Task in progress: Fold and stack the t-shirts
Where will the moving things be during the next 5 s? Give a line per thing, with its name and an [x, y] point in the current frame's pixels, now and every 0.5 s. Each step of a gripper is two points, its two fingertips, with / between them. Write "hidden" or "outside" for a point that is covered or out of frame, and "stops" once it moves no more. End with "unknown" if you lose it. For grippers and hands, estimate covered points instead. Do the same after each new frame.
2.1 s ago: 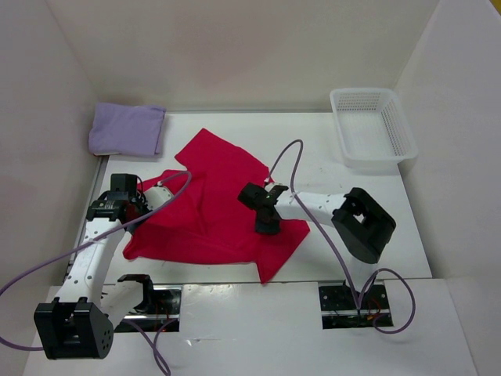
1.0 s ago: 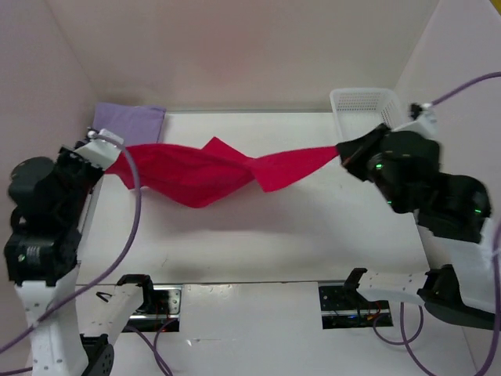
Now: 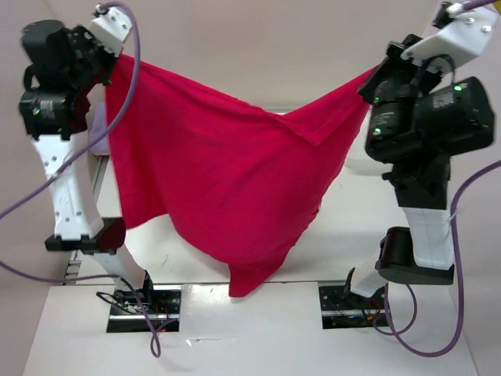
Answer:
red t-shirt: [233, 174] [223, 145] [228, 113] [223, 155] [243, 180] [250, 161] [249, 133] [240, 114] [236, 178] [260, 189] [255, 180]
robot's left gripper: [108, 50]/[108, 50] [121, 47]/[121, 47] [110, 45]/[110, 45] [83, 52]/[83, 52] [139, 65]/[139, 65] [161, 104]/[161, 104] [148, 81]/[148, 81] [74, 50]/[74, 50] [95, 79]/[95, 79] [132, 102]/[132, 102] [156, 123]/[156, 123]
robot's right gripper: [381, 57]/[381, 57] [309, 62]/[309, 62] [357, 51]/[357, 51] [393, 64]/[393, 64] [345, 42]/[345, 42] [331, 75]/[331, 75] [337, 65]/[337, 65] [431, 57]/[431, 57] [417, 70]/[417, 70] [355, 68]/[355, 68] [311, 89]/[311, 89]

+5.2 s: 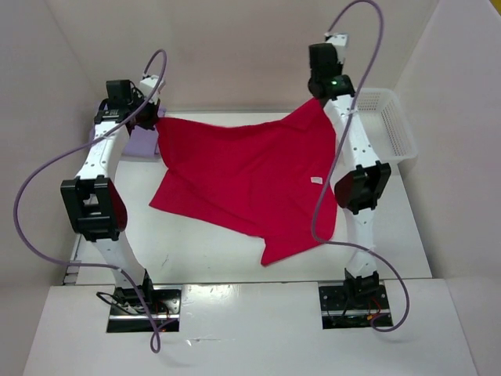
red t-shirt: [254, 177] [253, 171] [252, 177] [252, 184] [251, 188] [251, 188] [251, 188] [248, 191] [243, 195] [240, 195] [237, 195]
robot's left gripper: [158, 119]/[158, 119] [164, 114]/[164, 114] [163, 148]/[163, 148] [162, 145]/[162, 145] [158, 147]/[163, 153] [135, 160]/[148, 168] [151, 192]/[164, 199] [159, 207]/[159, 207] [149, 233]/[150, 233] [147, 233]/[148, 234] [149, 215]/[150, 216]
robot's right gripper: [332, 83]/[332, 83] [329, 91]/[329, 91] [328, 139]/[328, 139] [325, 170]/[325, 170] [315, 180]/[328, 183] [320, 192]/[333, 199] [313, 218]/[328, 229] [315, 216]/[328, 228] [320, 209]/[335, 227] [322, 224]/[322, 224] [285, 183]/[295, 188]

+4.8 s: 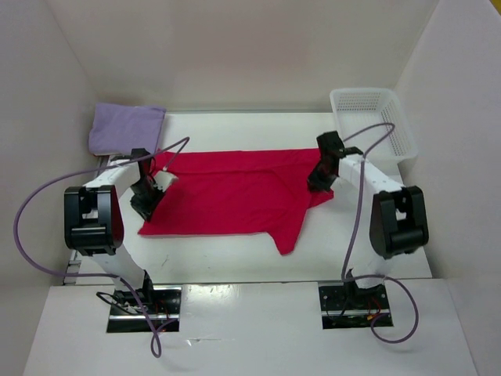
robot's left gripper: [148, 220]/[149, 221] [149, 216]/[150, 217] [148, 217]/[150, 218] [148, 217]/[150, 218] [148, 217]/[149, 218] [147, 219]/[149, 220] [147, 221]/[148, 222] [146, 222]/[148, 223] [146, 222]/[146, 223] [140, 229]/[140, 229] [140, 212]/[140, 212]
robot's right gripper: [309, 190]/[310, 191] [278, 178]/[291, 183] [296, 229]/[307, 237] [274, 226]/[274, 226] [250, 209]/[262, 208] [297, 214]/[306, 219] [284, 213]/[296, 220] [284, 219]/[290, 222] [294, 226]/[294, 226] [305, 246]/[305, 246] [319, 222]/[319, 222]

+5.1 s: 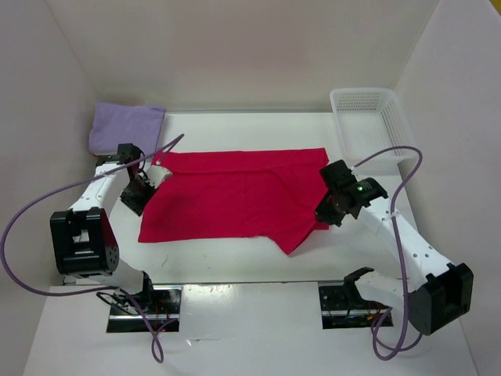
red t-shirt: [237, 196] [237, 196] [237, 196] [239, 193] [241, 188] [241, 179] stops
robot's left gripper: [139, 213]/[141, 215] [131, 219]/[134, 238] [143, 221]/[142, 239] [143, 234]/[143, 240] [153, 221]/[153, 221] [154, 194]/[154, 194] [150, 188]/[150, 188] [149, 190]/[149, 190] [134, 175]/[141, 181] [142, 195]/[153, 199] [149, 198]/[162, 200]
robot's right gripper: [318, 220]/[318, 220] [309, 213]/[309, 213] [311, 208]/[311, 208] [314, 207]/[314, 207] [324, 198]/[324, 198] [323, 161]/[323, 161] [322, 164]/[322, 164] [319, 160]/[320, 161] [315, 149]/[324, 152] [334, 195]/[345, 206] [326, 201]/[334, 209]

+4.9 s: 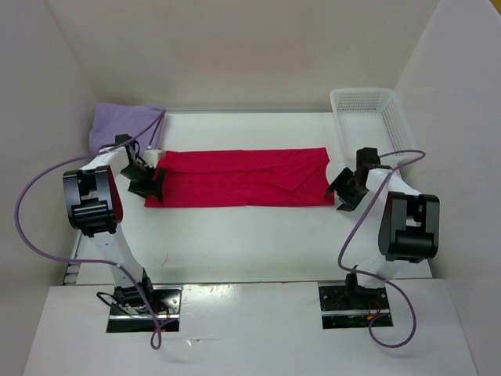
red t-shirt: [240, 179] [240, 182] [233, 204] [229, 219] stops
robot's left gripper: [149, 198]/[163, 201] [155, 199]/[155, 199] [144, 225]/[144, 225] [120, 232]/[134, 241] [219, 158]/[226, 185] [271, 230]/[267, 243] [282, 241]/[280, 247] [283, 237]/[282, 240] [282, 227]/[280, 238] [271, 199]/[273, 213] [271, 204]/[274, 217]
robot's right gripper: [326, 197]/[337, 208] [329, 205]/[329, 205] [328, 215]/[328, 215] [322, 216]/[345, 234] [326, 200]/[345, 220] [347, 185]/[365, 207] [346, 187]/[365, 208] [345, 189]/[364, 210] stops

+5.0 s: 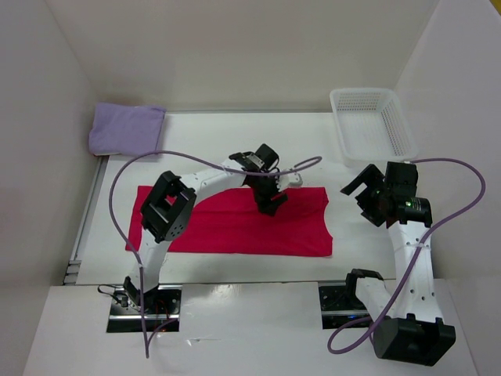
robot's left gripper: [270, 202]/[273, 215] [273, 206]/[276, 216] [275, 213]/[276, 217] [269, 209]/[269, 209] [264, 202]/[264, 202] [261, 201]/[261, 202] [256, 197]/[257, 198] [250, 195]/[256, 200] [213, 159]/[230, 172] [125, 186]/[148, 189] [123, 189]/[145, 192]
robot's right gripper: [344, 191]/[362, 211] [343, 191]/[362, 211] [342, 193]/[361, 213] [342, 193]/[361, 213] [341, 193]/[360, 213] [332, 206]/[335, 209] [302, 214]/[302, 214] [293, 195]/[294, 195] [304, 202]/[324, 220] [314, 224]/[331, 245] [315, 232]/[328, 246]

